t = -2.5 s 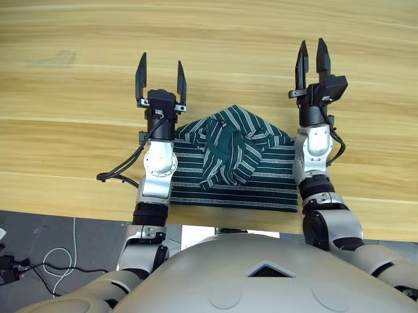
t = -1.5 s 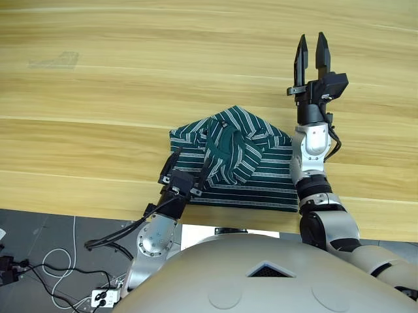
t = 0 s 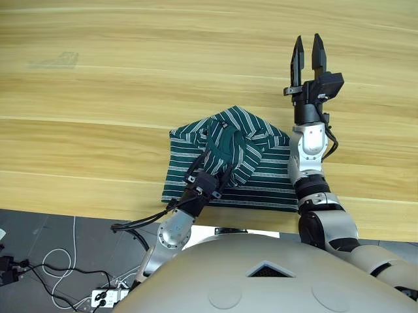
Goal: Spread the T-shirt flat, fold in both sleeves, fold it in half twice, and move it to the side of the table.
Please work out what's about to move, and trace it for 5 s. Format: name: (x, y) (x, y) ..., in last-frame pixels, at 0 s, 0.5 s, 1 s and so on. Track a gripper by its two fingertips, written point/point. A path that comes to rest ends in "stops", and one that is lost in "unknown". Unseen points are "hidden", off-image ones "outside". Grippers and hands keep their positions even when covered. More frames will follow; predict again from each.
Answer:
green striped T-shirt: (232, 164) (232, 164) (232, 164) (226, 161) (222, 159) (222, 159) (222, 159) (222, 159) (222, 159) (236, 99) (249, 39)
left gripper: (209, 150)/(232, 164) (209, 152)/(219, 158) (204, 145)/(208, 147) (186, 123)/(191, 127) (180, 113)/(186, 118) (182, 113)/(189, 117) (190, 117)/(196, 121) (192, 118)/(197, 123) (184, 115)/(190, 120) outside outside
right gripper: (300, 35)/(317, 33) (300, 35)/(317, 33) (299, 36)/(315, 34) (268, 93)/(278, 87) (237, 133)/(244, 128) (225, 141)/(234, 135) (217, 143)/(232, 135) (216, 138)/(229, 132) (221, 132)/(225, 130) outside outside

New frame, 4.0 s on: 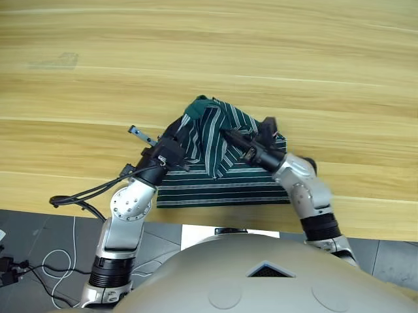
green striped T-shirt: (222, 159) (236, 99) (249, 39) (243, 16) (239, 87) (241, 103) (238, 105) (236, 107) (232, 108) stops
left gripper: (184, 115)/(190, 120) outside outside outside (207, 137)/(207, 141) (197, 143)/(197, 147) (188, 143)/(188, 147) (180, 143)/(180, 146) (177, 141)/(177, 144) stops
right gripper: (221, 132)/(225, 130) outside outside outside (271, 90)/(271, 86) (275, 154)/(276, 144) (283, 151)/(288, 125) (281, 154)/(289, 118) (254, 177)/(257, 146) (276, 169)/(280, 141) (269, 150)/(277, 126)

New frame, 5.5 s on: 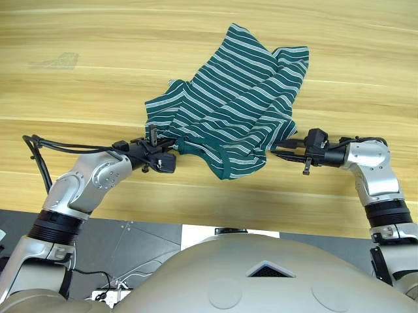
green striped T-shirt: (232, 108) (232, 108) (233, 109) (235, 110) (237, 115) (245, 130) (247, 137) (247, 137) (247, 137) (247, 136) (243, 136)
left gripper: (177, 140)/(177, 143) (178, 138)/(178, 141) (178, 137)/(178, 140) (178, 138)/(178, 142) (184, 153)/(184, 156) (211, 193)/(210, 198) (206, 182)/(205, 197) (204, 39)/(220, 64) (214, 76)/(228, 92) (199, 77)/(211, 95) (199, 79)/(212, 96)
right gripper: (270, 152)/(274, 143) (269, 154)/(270, 150) (282, 152)/(283, 150) (302, 151)/(302, 144) (301, 138)/(303, 116) (275, 67)/(295, 42) (274, 81)/(293, 57) (290, 43)/(314, 21) (293, 67)/(310, 49) (313, 66)/(332, 52) (301, 25)/(333, 7)

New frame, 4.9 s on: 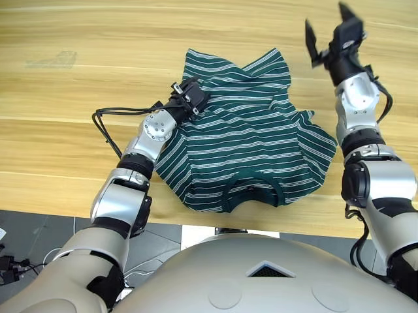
green striped T-shirt: (244, 136) (243, 139) (249, 146) (251, 148) (241, 139) (240, 132) (239, 125) (249, 121) stops
left gripper: (199, 78)/(211, 95) (203, 82)/(214, 100) (216, 102)/(224, 120) (218, 105)/(226, 123) (204, 82)/(214, 99) (172, 48)/(192, 58) (140, 14)/(170, 16) (120, 0)/(150, 17) (132, 15)/(159, 36) (127, 111)/(149, 115) (152, 153)/(163, 148)
right gripper: (306, 19)/(340, 2) (280, 47)/(305, 26) (276, 62)/(294, 43) (294, 53)/(316, 40) (300, 5)/(335, 3) (285, 29)/(312, 21) (270, 53)/(289, 38) (276, 64)/(293, 46) (279, 62)/(296, 45) (343, 12)/(379, 9) (374, 0)/(414, 0)

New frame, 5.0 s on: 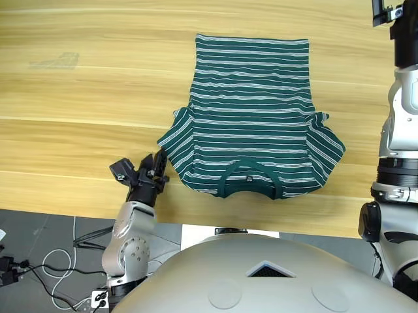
left gripper: (152, 153)/(163, 148) (148, 143)/(158, 139) (156, 142)/(158, 141) (157, 141)/(160, 139) (163, 140)/(168, 139) (155, 141)/(164, 139) (152, 142)/(162, 138) (153, 140)/(164, 136) (153, 139)/(164, 135) (156, 139)/(163, 136) (160, 139)/(163, 137)
right gripper: (374, 0)/(414, 0) (372, 0)/(414, 0) (370, 0)/(413, 0) (367, 0)/(410, 0) (365, 0)/(409, 0) stops

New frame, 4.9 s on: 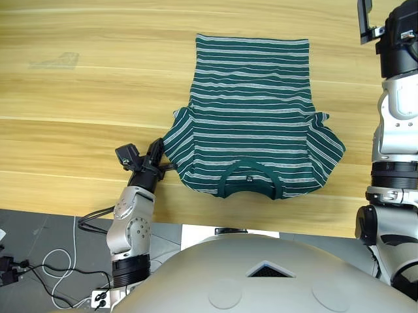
left gripper: (159, 139)/(162, 138) (165, 138)/(167, 137) (190, 135)/(193, 134) (206, 140)/(209, 140) (218, 145)/(230, 155) (119, 123)/(143, 128) (59, 110)/(86, 108) (72, 113)/(98, 111) (83, 115)/(108, 114) (88, 113)/(113, 113) (96, 113)/(120, 113)
right gripper: (363, 0)/(408, 0) (363, 0)/(408, 0) (360, 0)/(404, 0) (358, 0)/(405, 0) (364, 5)/(412, 0) (362, 98)/(385, 92) (351, 155)/(359, 151) (342, 150)/(349, 145) (334, 146)/(340, 141) (335, 144)/(338, 139) (329, 140)/(331, 136)

